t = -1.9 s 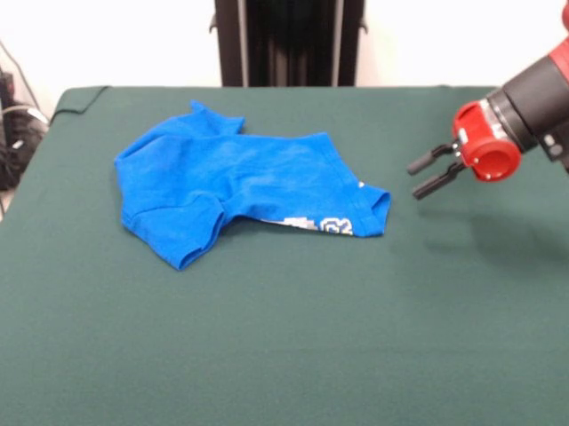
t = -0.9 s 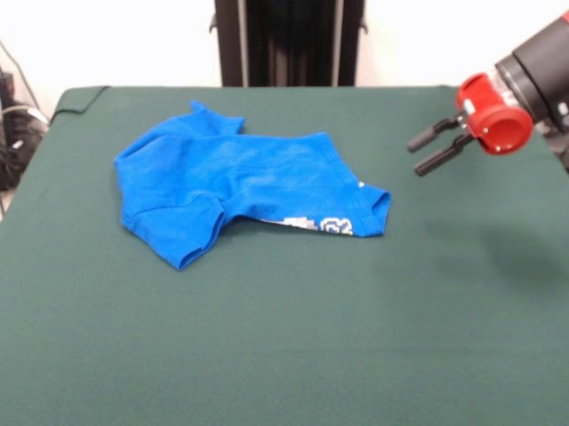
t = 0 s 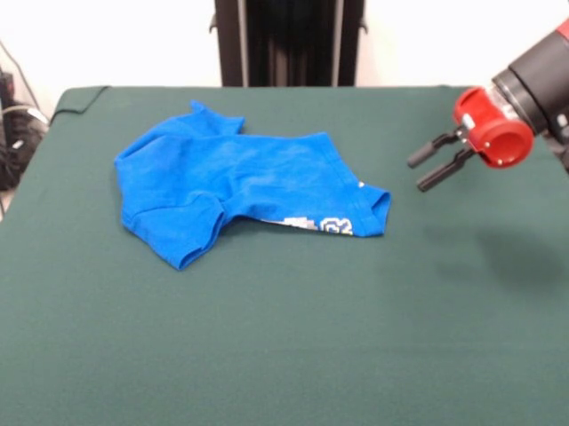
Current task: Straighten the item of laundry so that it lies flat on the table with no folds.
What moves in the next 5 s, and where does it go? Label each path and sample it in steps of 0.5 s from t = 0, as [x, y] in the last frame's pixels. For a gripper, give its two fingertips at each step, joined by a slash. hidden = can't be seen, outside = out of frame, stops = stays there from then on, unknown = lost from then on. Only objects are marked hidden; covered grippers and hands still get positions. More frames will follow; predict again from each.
gripper: [416, 182]/[409, 166] [405, 187]/[398, 171] [378, 196]/[374, 178] [378, 200]/[374, 183] [380, 206]/[377, 188] [371, 208]/[368, 190] [356, 207]/[352, 190] [353, 210]/[348, 192] [359, 210]/[355, 192] stops

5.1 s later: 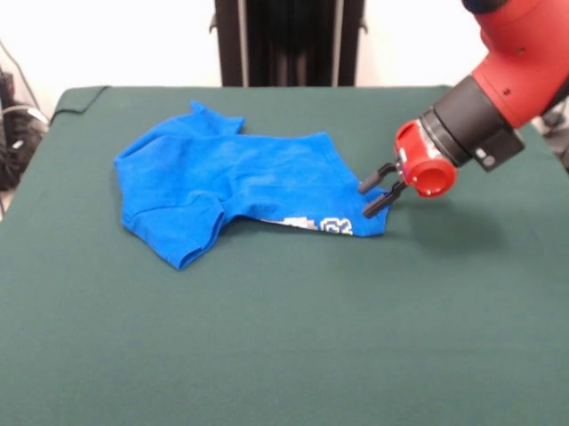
gripper: [361, 211]/[358, 193] [364, 214]/[361, 197] [364, 214]/[361, 196] [359, 209]/[357, 191] [366, 205]/[363, 188] [364, 198]/[361, 181] [365, 206]/[361, 189] [357, 211]/[352, 194] [352, 212]/[346, 195] [327, 211]/[321, 195] [308, 207]/[301, 190]

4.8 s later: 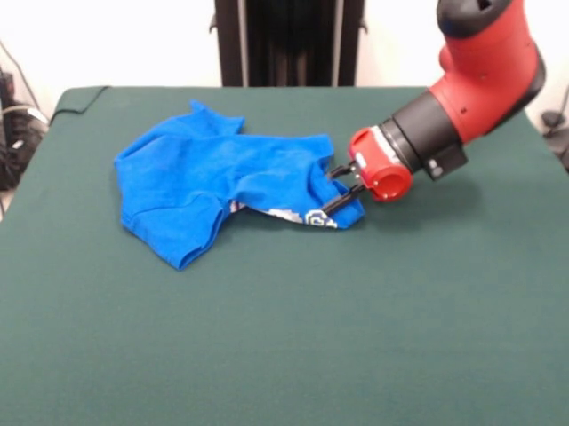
blue T-shirt: [229, 181] [226, 180] [221, 180] [213, 182] [220, 188] stops
gripper: [312, 208]/[305, 191] [313, 206]/[306, 189] [307, 196]/[297, 179] [300, 208]/[284, 189] [314, 268]/[293, 254] [312, 277]/[295, 264] [350, 268]/[329, 257] [410, 249]/[384, 240] [377, 229]/[361, 215] [364, 219]/[352, 204] [364, 221]/[353, 206]

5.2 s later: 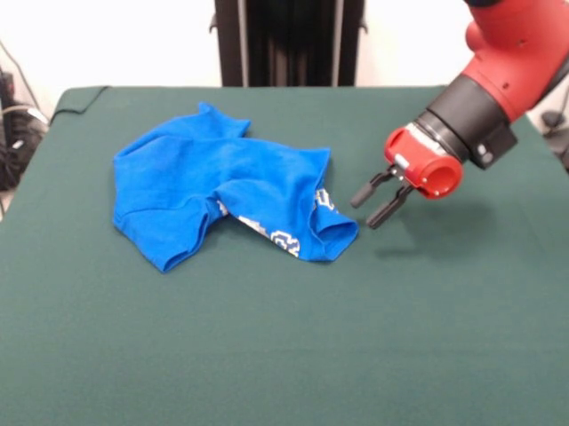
blue T-shirt: [222, 191] [222, 191] [220, 190] [220, 190] [218, 189] [212, 187] [194, 187] [193, 188] [193, 188] [198, 189] [199, 188]
gripper: [364, 221]/[353, 206] [347, 224]/[337, 207] [318, 226]/[311, 210] [317, 227]/[309, 210] [308, 220]/[300, 203] [284, 212]/[276, 195] [263, 228]/[254, 212] [262, 243]/[259, 229] [257, 245]/[256, 231] [297, 236]/[287, 218] [292, 221]/[292, 221]

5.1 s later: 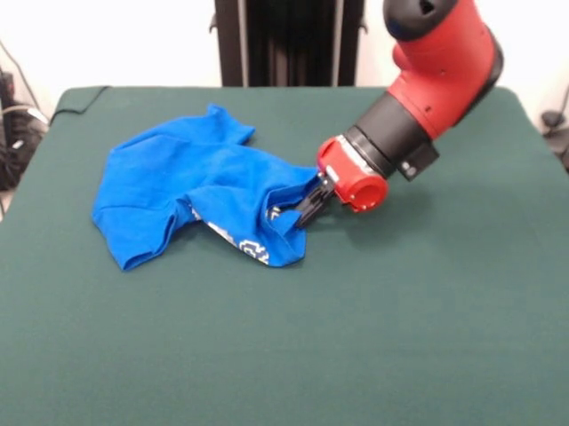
blue T-shirt: [199, 188] [201, 187] [207, 182] [218, 185] [258, 198] [307, 215] [311, 219] [312, 221] stops
gripper: [292, 221]/[292, 221] [293, 199]/[293, 199] [334, 172]/[334, 172] [355, 190]/[355, 190] [443, 226]/[443, 226] [474, 228]/[474, 228] [436, 245]/[436, 245] [438, 234]/[441, 246] [431, 225]/[434, 231] [387, 191]/[391, 194] [381, 193]/[383, 192]

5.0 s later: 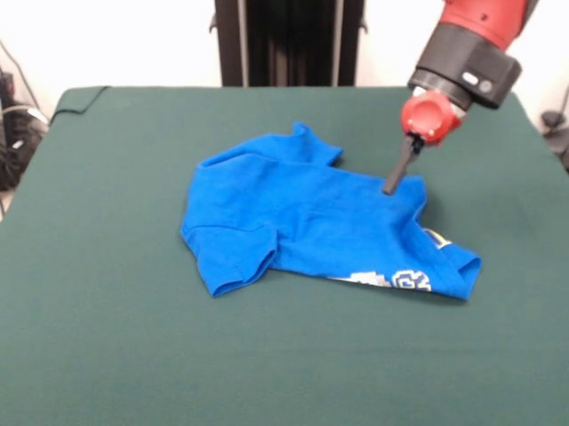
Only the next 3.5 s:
blue T-shirt: [316, 223] [316, 223] [316, 223] [316, 223] [316, 223] [341, 211] [379, 192] [383, 191]
gripper: [381, 190]/[383, 190] [375, 202]/[377, 196] [373, 207]/[376, 198] [378, 214]/[377, 201] [380, 216]/[379, 202] [430, 198]/[419, 183] [485, 177]/[470, 161] [456, 176]/[443, 159]

